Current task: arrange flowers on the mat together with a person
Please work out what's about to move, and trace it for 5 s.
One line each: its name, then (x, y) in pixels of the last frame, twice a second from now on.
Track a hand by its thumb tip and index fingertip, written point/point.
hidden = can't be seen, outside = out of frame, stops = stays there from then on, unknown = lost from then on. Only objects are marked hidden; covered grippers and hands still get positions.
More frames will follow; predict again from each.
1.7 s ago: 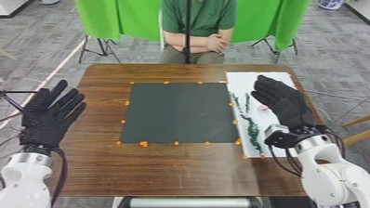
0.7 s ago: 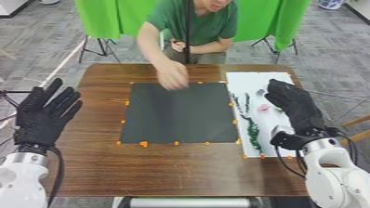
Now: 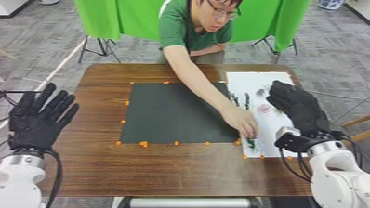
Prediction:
leafy green sprig: (253, 134) (218, 131) (182, 128) (147, 125) stops
thin branched stem with green tufts: hidden hidden hidden hidden (301, 138) (301, 138) (301, 138) (301, 139) (293, 140) (255, 129) (217, 117)
left robot hand: (31, 92)/(53, 84) (29, 95)/(52, 86) (28, 97)/(51, 89) (27, 100)/(50, 91) (26, 101)/(49, 92) (27, 101)/(50, 91) (28, 100)/(51, 91) (30, 100)/(53, 90) (33, 100)/(56, 91) (39, 99)/(62, 90) (45, 97)/(67, 89)
right robot hand: (267, 99)/(270, 91) (267, 99)/(270, 91) (267, 98)/(270, 90) (267, 98)/(269, 90) (289, 102)/(290, 94) (295, 116)/(302, 108) (301, 130)/(313, 121) (305, 141)/(317, 131) (297, 142)/(303, 133) (260, 129)/(265, 119) (222, 117)/(227, 106)
human hand on the left: (250, 132)/(256, 135) (216, 120)/(218, 123) (183, 108)/(180, 112) (150, 96)/(143, 101) (173, 42)/(176, 50) stops

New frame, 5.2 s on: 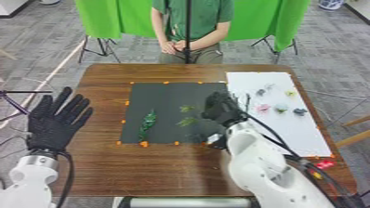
thin branched stem with green tufts: (197, 116) (181, 123) (179, 126) (179, 127) (180, 125) (179, 125) (175, 127) stops
left robot hand: (47, 96)/(69, 88) (59, 96)/(78, 89) (56, 98)/(74, 91) (55, 100)/(73, 92) (52, 99)/(70, 92) (53, 99)/(71, 92) (53, 100)/(72, 92) (53, 100)/(72, 93) (46, 99)/(67, 92) (30, 97)/(54, 88) (17, 98)/(42, 87)
right robot hand: (202, 116)/(206, 104) (185, 122)/(189, 111) (182, 125)/(189, 115) (186, 127)/(192, 117) (186, 130)/(191, 118) (180, 132)/(185, 120) (175, 136)/(178, 122) (173, 135)/(176, 122) (179, 108)/(184, 99) (221, 83)/(224, 74) (254, 83)/(256, 74)
human hand on the left: (172, 44)/(175, 51) (172, 44)/(175, 51) (172, 44)/(175, 51) (172, 44)/(175, 51) (172, 44)/(175, 51) (172, 44)/(175, 51) (172, 44)/(175, 51) (172, 44)/(175, 51) (172, 44)/(175, 51) (173, 40)/(175, 50) (145, 38)/(143, 46)

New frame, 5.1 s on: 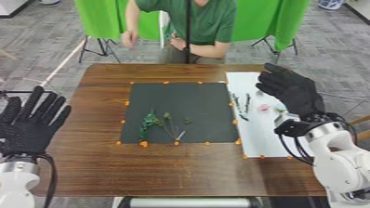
dark green forked stem: (242, 106) (242, 106) (242, 106) (219, 98) (205, 124) stops
pink flower: (264, 108) (264, 108) (264, 108) (264, 108) (264, 108) (264, 108) (264, 108) (264, 108) (264, 108) hidden (249, 112)
left robot hand: (15, 98)/(40, 87) (9, 98)/(35, 87) (10, 97)/(36, 86) (13, 98)/(38, 88) (10, 96)/(35, 86) (11, 96)/(35, 86) (10, 97)/(35, 87) (12, 96)/(36, 86) (19, 94)/(42, 84) (25, 94)/(48, 85) (25, 96)/(48, 87)
right robot hand: (257, 86)/(259, 77) (260, 86)/(262, 77) (258, 90)/(261, 81) (253, 93)/(255, 85) (251, 95)/(253, 87) (250, 95)/(252, 87) (264, 91)/(262, 83) (263, 101)/(260, 86) (264, 111)/(259, 97) (260, 117)/(254, 107) (249, 118)/(243, 109)
human hand on the left: (136, 38)/(132, 46) (216, 86)/(217, 96) (243, 113)/(247, 114) (218, 105)/(223, 107) (208, 127)/(206, 134) (163, 56)/(160, 64) (171, 43)/(172, 51) stops

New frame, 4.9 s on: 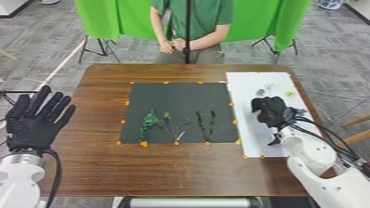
pink flower: (260, 112) (207, 109) (154, 106) (128, 110) (135, 117) (139, 121) stops
left robot hand: (24, 96)/(47, 87) (30, 95)/(51, 87) (35, 95)/(56, 87) (44, 92)/(65, 84) (56, 89)/(77, 81) (58, 88)/(79, 80) (51, 90)/(72, 82) (40, 93)/(63, 84) (33, 96)/(57, 87) stops
right robot hand: (259, 118)/(253, 110) (208, 115)/(200, 107) (156, 111)/(147, 105) (131, 116)/(122, 109) (138, 119)/(128, 110) (142, 121)/(133, 109) (142, 115)/(134, 100) (173, 94)/(167, 80) (231, 87)/(230, 76) (260, 94)/(261, 85) (263, 96)/(265, 87)
human hand on the left: (171, 43)/(172, 51) (171, 43)/(172, 51) (171, 43)/(172, 51) (171, 43)/(172, 51) (171, 43)/(172, 51) (171, 43)/(172, 51) (171, 43)/(172, 51) (171, 43)/(173, 51) (172, 42)/(174, 50) (152, 46)/(150, 54) (173, 64)/(172, 69)

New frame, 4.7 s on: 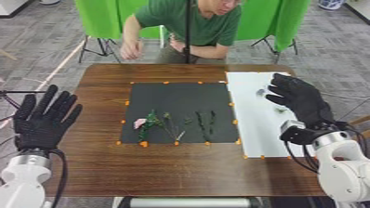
pale blue flower: (281, 109) hidden hidden hidden hidden (152, 102) stops
left robot hand: (31, 95)/(54, 86) (34, 96)/(57, 87) (38, 97)/(61, 88) (40, 97)/(62, 88) (41, 97)/(64, 87) (41, 96)/(65, 87) (41, 96)/(64, 87) (46, 99)/(68, 90) (51, 97)/(73, 88) (54, 98)/(75, 90) (55, 99)/(77, 91)
right robot hand: (267, 96)/(268, 88) (260, 96)/(262, 87) (254, 95)/(257, 86) (253, 94)/(256, 86) (256, 95)/(258, 86) (258, 95)/(260, 86) (267, 94)/(270, 85) (287, 96)/(287, 84) (297, 117)/(299, 101) (297, 117)/(294, 110) (295, 116)/(293, 111)
human hand on the left: (140, 49)/(138, 57) (194, 74)/(195, 78) (248, 99)/(253, 99) (245, 105)/(248, 105) (203, 97)/(200, 100) (162, 90)/(153, 95) (174, 41)/(173, 49) (173, 44)/(175, 51) stops

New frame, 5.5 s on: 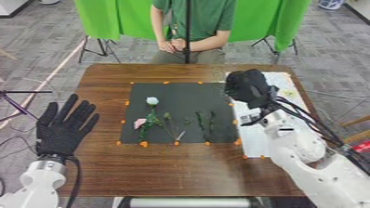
small grey-purple flower: hidden hidden (260, 92) (260, 92) (260, 92) (260, 92) (260, 92) (260, 92) (259, 92) (253, 92) (199, 110)
left robot hand: (53, 104)/(75, 95) (59, 101)/(79, 93) (64, 97)/(84, 90) (65, 97)/(86, 90) (65, 97)/(86, 90) (62, 96)/(83, 90) (53, 100)/(75, 92) (47, 102)/(69, 94) (42, 104)/(65, 95) stops
right robot hand: (230, 96)/(225, 90) (194, 105)/(190, 96) (158, 114)/(154, 103) (159, 118)/(155, 105) (160, 120)/(154, 106) (158, 112)/(157, 97) (194, 88)/(190, 75) (232, 101)/(230, 92) (264, 111)/(264, 105) (269, 107)/(269, 100) (270, 105)/(270, 99)
human hand on the left: (173, 44)/(175, 51) (173, 44)/(175, 51) (173, 44)/(175, 51) (173, 44)/(175, 51) (173, 44)/(175, 51) (173, 44)/(175, 51) (172, 43)/(175, 51) (199, 66)/(203, 68) (224, 85)/(229, 83) (246, 91)/(250, 88) (197, 109)/(203, 107)

